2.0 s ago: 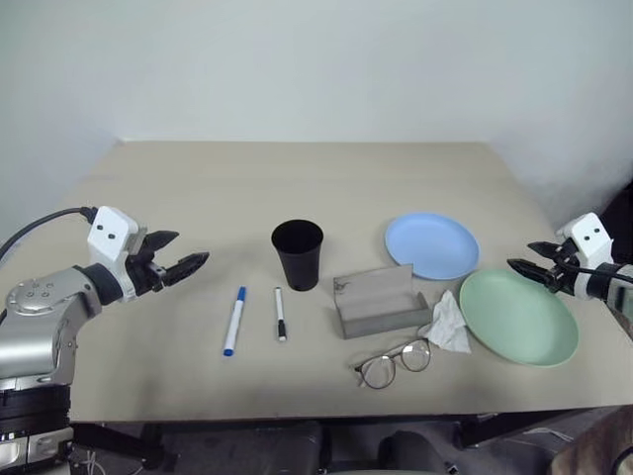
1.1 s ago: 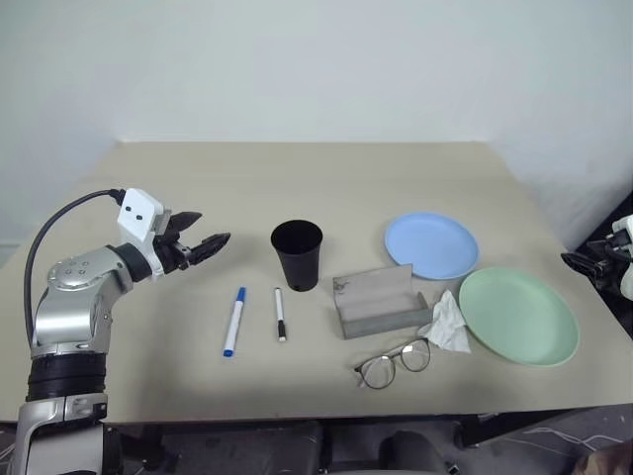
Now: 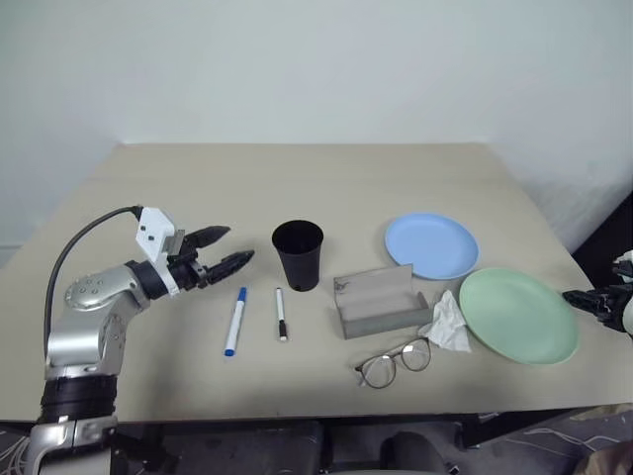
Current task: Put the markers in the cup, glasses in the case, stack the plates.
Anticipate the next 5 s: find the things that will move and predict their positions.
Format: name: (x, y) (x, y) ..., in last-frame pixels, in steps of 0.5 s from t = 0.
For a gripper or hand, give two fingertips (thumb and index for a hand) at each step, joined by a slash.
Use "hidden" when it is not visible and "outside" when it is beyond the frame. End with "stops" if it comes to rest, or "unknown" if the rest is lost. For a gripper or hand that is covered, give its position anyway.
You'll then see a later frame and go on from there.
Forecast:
green plate: (518, 317) (518, 317) (522, 305) (534, 270) (504, 238) (446, 224) (430, 228) (424, 233) stops
right gripper: (562, 294)/(572, 302) (551, 299)/(560, 306) (556, 291)/(562, 298) (574, 262)/(579, 268) (544, 236)/(549, 242) (485, 223)/(488, 228) (469, 224)/(470, 230) (460, 225)/(465, 231) (445, 214)/(463, 229) (467, 255)/(452, 279) (454, 282)/(444, 313)

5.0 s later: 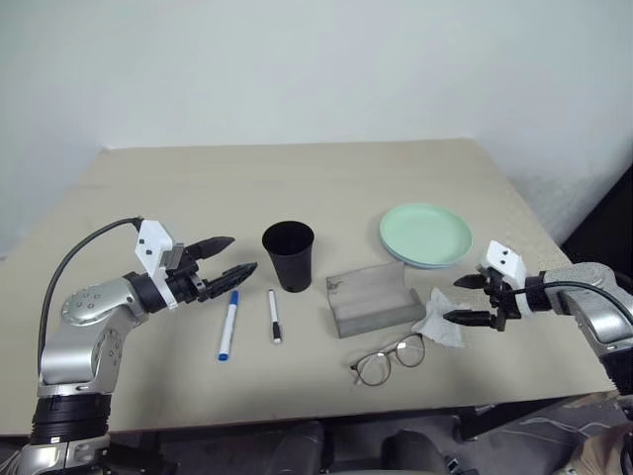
crumpled white tissue: (440, 320) (440, 320) (439, 319) (444, 304) (442, 216) (422, 230) stops
black cup: (289, 255) (289, 255) (289, 255) (289, 255) (287, 255) (283, 255) (283, 255) (320, 245) (318, 219) (301, 200) (281, 190)
left gripper: (235, 239)/(257, 263) (236, 240)/(259, 264) (237, 240)/(260, 265) (237, 239)/(260, 265) (240, 237)/(263, 261) (239, 236)/(262, 259) (258, 240)/(281, 268) (327, 268)/(342, 300) (339, 264)/(353, 296) (339, 234)/(354, 264) (361, 280)/(365, 315)
right gripper: (453, 284)/(443, 316) (448, 302)/(441, 332) (445, 306)/(441, 320) (452, 293)/(447, 301) (447, 210)/(444, 216) (430, 213)/(424, 225) (454, 189)/(429, 220) (449, 220)/(439, 256) (449, 230)/(441, 266) (447, 231)/(438, 266) (450, 242)/(443, 279)

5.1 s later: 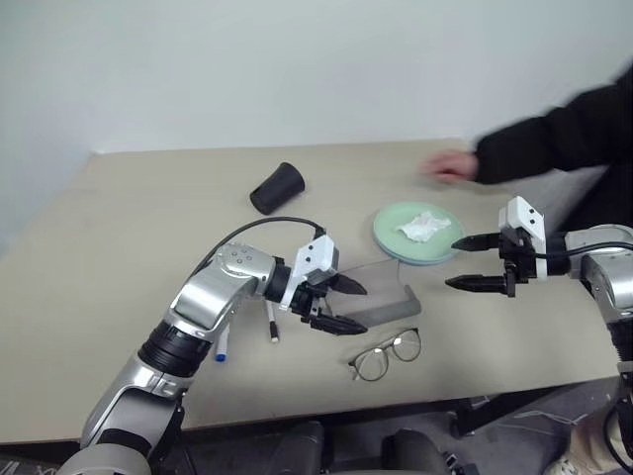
black cup: (277, 188) (249, 195) (253, 223) (253, 226) (255, 231) stops
eyeglasses: (387, 354) (387, 354) (387, 354) (387, 354) (388, 355) (389, 355) (392, 356) (391, 337) (383, 295) (378, 287) (373, 310)
left gripper: (367, 293)/(368, 330) (379, 320)/(377, 358) (386, 327)/(383, 364) (391, 333)/(388, 365) (393, 340)/(391, 358) (396, 346)/(395, 352) (397, 350)/(396, 355) (394, 330)/(393, 335) (386, 291)/(384, 295) (382, 287)/(380, 292) (378, 311)/(375, 316)
right gripper: (451, 245)/(445, 282) (453, 287)/(467, 335) (447, 291)/(460, 339) (443, 294)/(454, 342) (441, 296)/(453, 344) (440, 298)/(451, 345) (438, 298)/(449, 345) (439, 295)/(449, 342) stops
human hand: (435, 178)/(418, 172) (269, 184)/(263, 170) (275, 206)/(264, 206) (325, 210)/(314, 210) (448, 214)/(436, 210) (572, 219)/(558, 210) outside outside outside outside outside

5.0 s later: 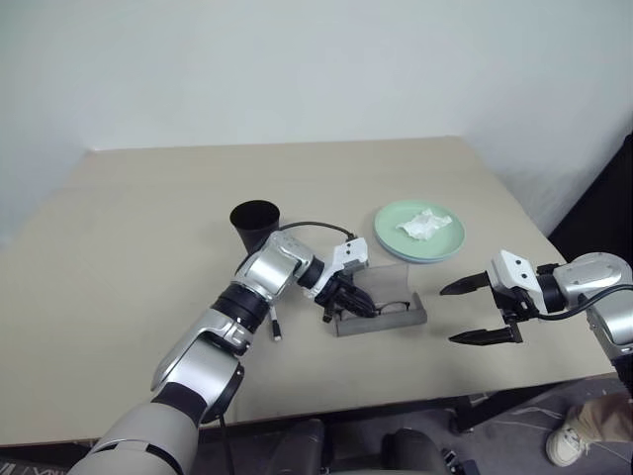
left gripper: (378, 311)/(375, 316) (398, 254)/(400, 264) (372, 250)/(373, 254) (371, 290)/(370, 294) (369, 298)/(368, 302) (334, 280)/(335, 284) (301, 273)/(310, 282) (278, 275)/(304, 292) (258, 285)/(294, 298) (250, 297)/(286, 307) (258, 305)/(286, 314)
right gripper: (439, 293)/(448, 338) (439, 293)/(448, 338) (439, 292)/(448, 338) (439, 293)/(448, 338) (441, 292)/(449, 337) (443, 285)/(451, 330) (440, 277)/(449, 320) (435, 276)/(443, 319) stops

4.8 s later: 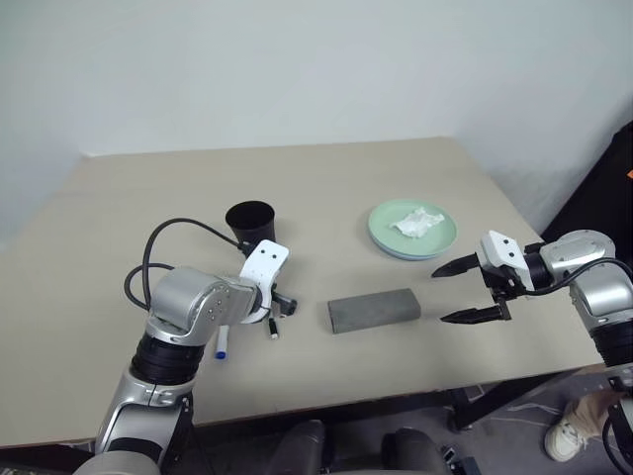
black-capped white marker: (271, 313) (274, 313) (283, 312) (298, 295) (316, 227) (275, 140) (259, 142) (254, 167) (252, 189) (254, 217) (255, 235)
left gripper: (252, 302)/(288, 312) (267, 309)/(284, 318) (282, 303)/(293, 309) (303, 283)/(308, 287) (318, 219)/(324, 222) (272, 130)/(280, 131) (255, 132)/(264, 132) (248, 157)/(258, 157) (245, 171)/(257, 174) (244, 159)/(269, 180) (253, 192)/(279, 224)
right gripper: (431, 276)/(440, 319) (431, 278)/(440, 322) (432, 278)/(441, 322) (432, 277)/(441, 320) (431, 278)/(440, 321) (429, 277)/(438, 320) (433, 243)/(438, 288) (439, 203)/(439, 249) (443, 178)/(439, 225) (444, 176)/(438, 222) (443, 175)/(437, 219)

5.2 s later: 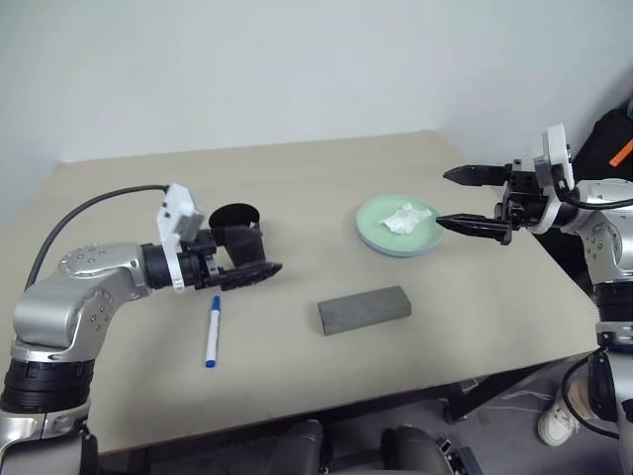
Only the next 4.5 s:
green plate: (401, 225) (388, 222) (386, 222) (383, 221) stops
blue plate: (400, 229) (387, 226) (385, 226) (382, 225) stops
crumpled white tissue: (405, 219) (393, 216) (391, 216) (387, 215) stops
black cup: (238, 237) (226, 239) (225, 238) (222, 238) stops
gray glasses case: (364, 311) (353, 309) (351, 307) (349, 306) (347, 305) stops
blue-capped white marker: (213, 332) (201, 336) (200, 333) (198, 333) (198, 334) (203, 333) (222, 304) (239, 191) (231, 214) (225, 232)
left gripper: (262, 233)/(283, 265) (237, 248)/(261, 282) (212, 274)/(247, 294) (189, 294)/(228, 306) (193, 305)/(222, 315) (212, 307)/(220, 312) (234, 281)/(241, 287) (241, 169)/(250, 173) (215, 163)/(237, 168) (195, 158)/(226, 164)
right gripper: (442, 175)/(435, 219) (440, 183)/(431, 225) (435, 180)/(427, 223) (433, 183)/(425, 225) (432, 183)/(425, 226) (431, 184)/(425, 227) stops

